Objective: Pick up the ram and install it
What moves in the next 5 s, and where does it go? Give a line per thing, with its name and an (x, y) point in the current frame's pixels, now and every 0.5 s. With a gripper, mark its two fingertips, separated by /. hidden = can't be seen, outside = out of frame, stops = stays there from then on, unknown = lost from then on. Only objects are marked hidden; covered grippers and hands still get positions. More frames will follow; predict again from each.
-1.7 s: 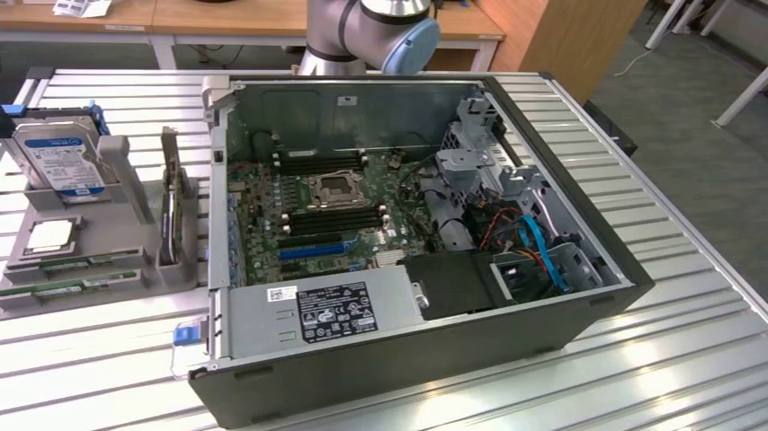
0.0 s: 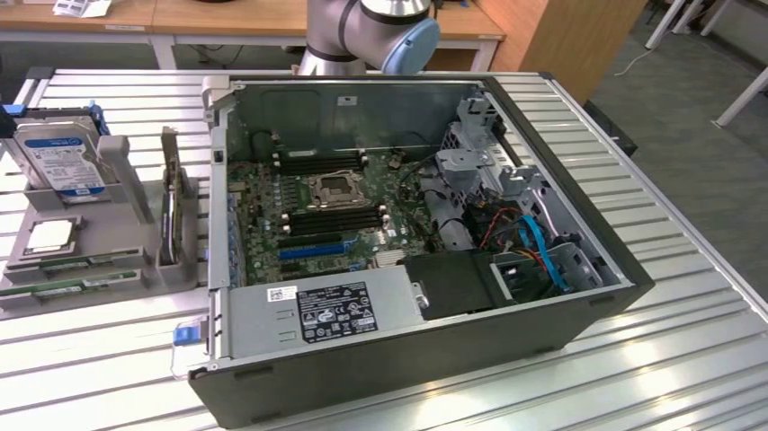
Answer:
black robot gripper: outside outside outside (4, 145)/(0, 146) (7, 150)/(0, 151) (10, 157)/(1, 158) (14, 164)/(3, 166) (18, 171)/(7, 172) (23, 177)/(11, 179) (27, 183)/(15, 186) (31, 188)/(20, 191)

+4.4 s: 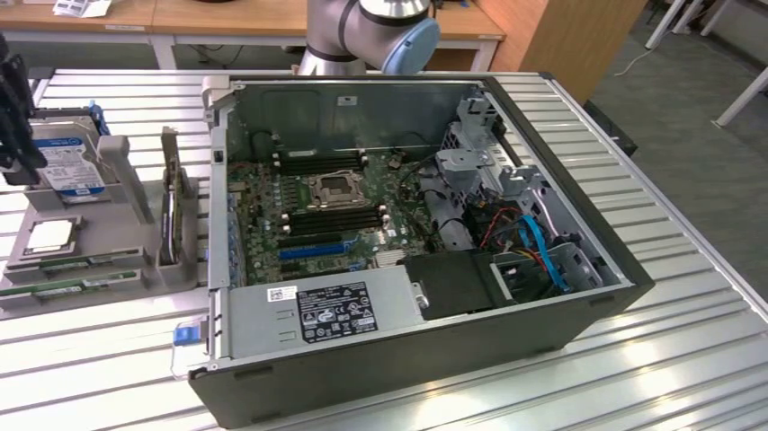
black robot gripper: (26, 182)/(14, 184) (30, 187)/(19, 190) (34, 193)/(24, 196) (38, 198)/(28, 201) (42, 203)/(33, 207) (46, 208)/(37, 212) (50, 213)/(40, 216) (52, 216)/(43, 221) (55, 221)/(45, 224) (58, 224)/(48, 228) (61, 228)/(51, 232)

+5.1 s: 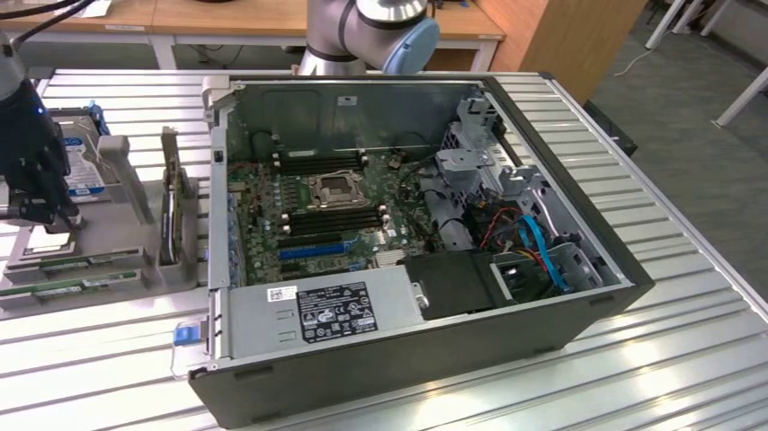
black robot gripper: (61, 229)/(52, 232) (63, 231)/(53, 235) (64, 235)/(55, 239) (65, 239)/(56, 242) (64, 244)/(56, 247) (64, 248)/(55, 253) (64, 250)/(55, 255) (63, 252)/(54, 257) (62, 255)/(54, 260) stops

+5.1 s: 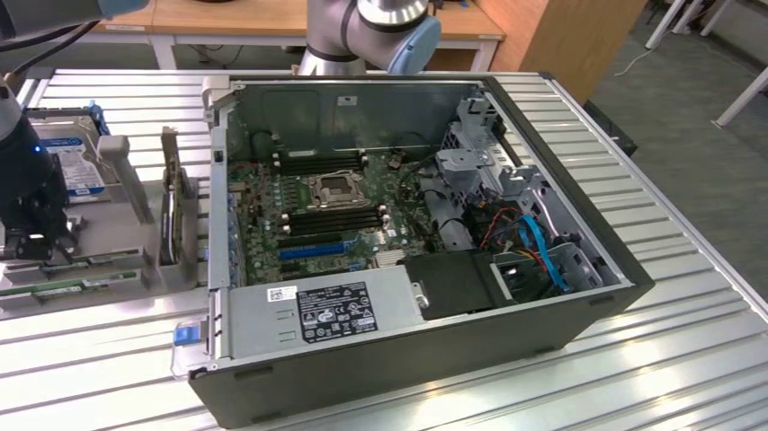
black robot gripper: (62, 257)/(54, 263) (63, 260)/(55, 266) (64, 263)/(56, 269) (66, 266)/(58, 272) (69, 269)/(60, 276) (71, 272)/(62, 279) (70, 273)/(62, 280) stops

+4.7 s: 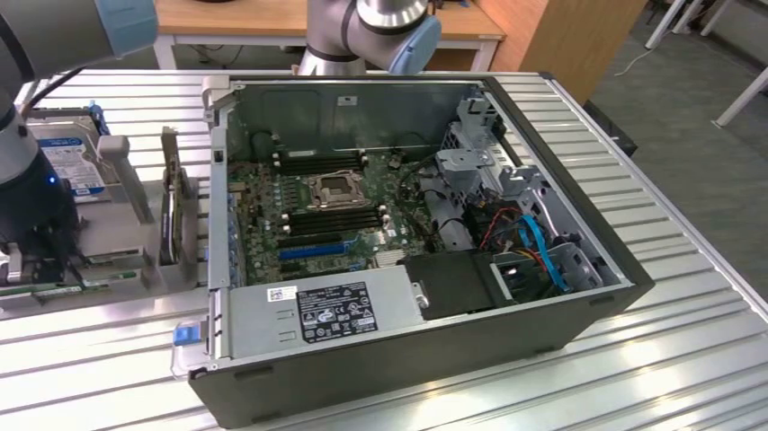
black robot gripper: (68, 277)/(60, 285) (69, 278)/(61, 286) (70, 278)/(63, 287) (71, 279)/(64, 289) (73, 280)/(66, 290) (76, 280)/(70, 289) (80, 279)/(74, 289) stops

